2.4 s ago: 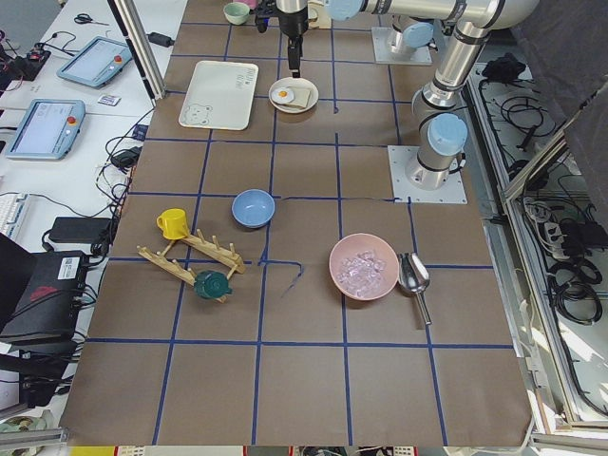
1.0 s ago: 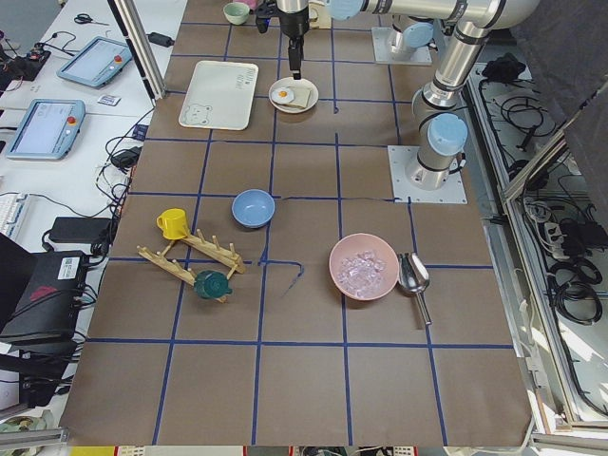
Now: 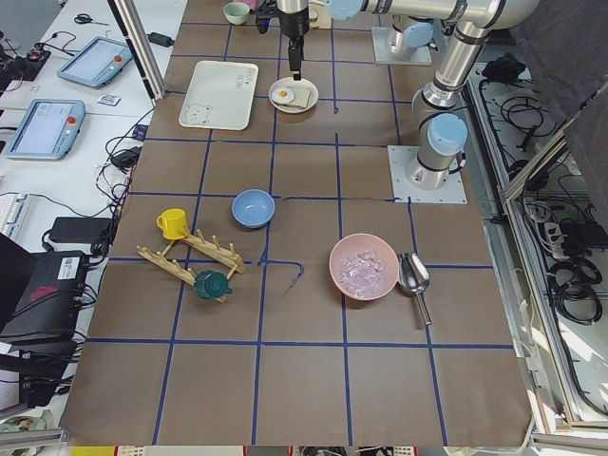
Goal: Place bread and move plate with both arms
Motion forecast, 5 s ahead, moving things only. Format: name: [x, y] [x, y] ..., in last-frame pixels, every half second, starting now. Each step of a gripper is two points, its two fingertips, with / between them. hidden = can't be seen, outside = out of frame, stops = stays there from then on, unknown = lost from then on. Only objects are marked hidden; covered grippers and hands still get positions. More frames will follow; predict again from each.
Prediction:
robot's right gripper: outside outside outside [303, 18]/[305, 5] [305, 27]/[305, 16] [306, 27]/[305, 19] [307, 27]/[305, 20] [308, 25]/[306, 19] [309, 24]/[308, 18] [308, 22]/[308, 21] [307, 18]/[307, 18]

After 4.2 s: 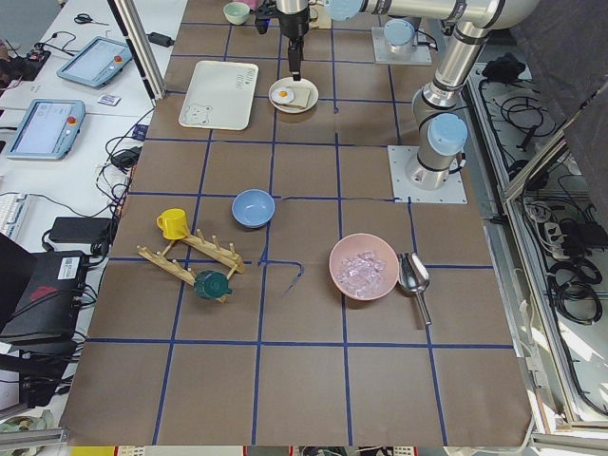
brown-crusted bread slice: hidden hidden hidden hidden hidden hidden [281, 78] [289, 83] [292, 87] [291, 90] [290, 92]
robot's right gripper: [309, 23]/[308, 20] [308, 21]/[308, 20] [303, 15]/[303, 14] [284, 2]/[284, 1] [271, 19]/[270, 18] [280, 61]/[280, 60] [290, 83]/[290, 83] [298, 86]/[298, 86] [299, 88]/[299, 87] [299, 89]/[300, 88] [295, 92]/[297, 87]

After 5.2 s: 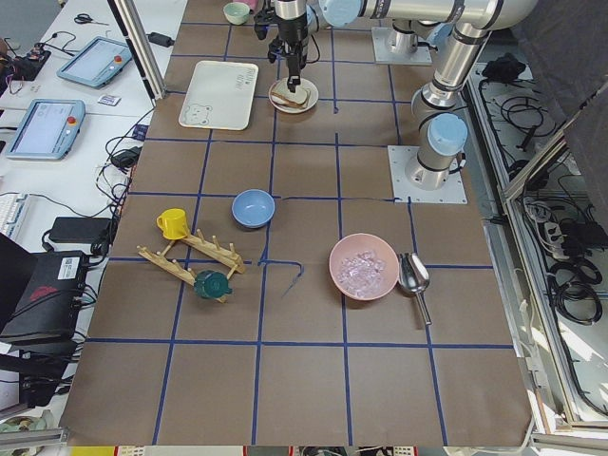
round cream plate: [294, 95] [294, 95] [294, 95] [294, 95] [294, 95] [293, 95] [292, 95] [290, 95] [286, 93] [276, 85] [265, 77]
robot's left gripper: [298, 86]/[299, 67] [296, 86]/[298, 67] [285, 92]/[287, 73] [273, 98]/[277, 78] [274, 110]/[277, 93] [278, 117]/[281, 102] [281, 121]/[284, 106] [283, 120]/[285, 110] [282, 111]/[282, 110] [276, 101]/[276, 100] [264, 95]/[264, 94]
robot's right gripper: [294, 93]/[297, 85] [281, 72]/[283, 55] [275, 30]/[273, 14] [287, 5]/outside outside outside outside stops

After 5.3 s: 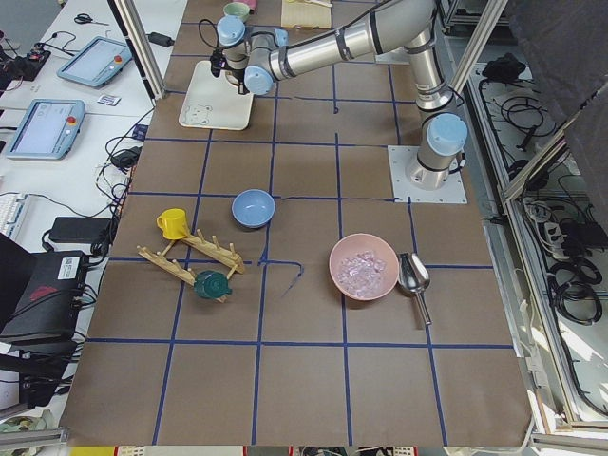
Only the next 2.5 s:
round cream plate: [248, 72] [235, 80] [232, 83] stops
robot's left gripper: [247, 92]/[247, 92] [229, 98]/[229, 97] [222, 103]/[223, 102] [222, 106]/[223, 100] [218, 104]/[225, 84] [236, 85]/[243, 66]

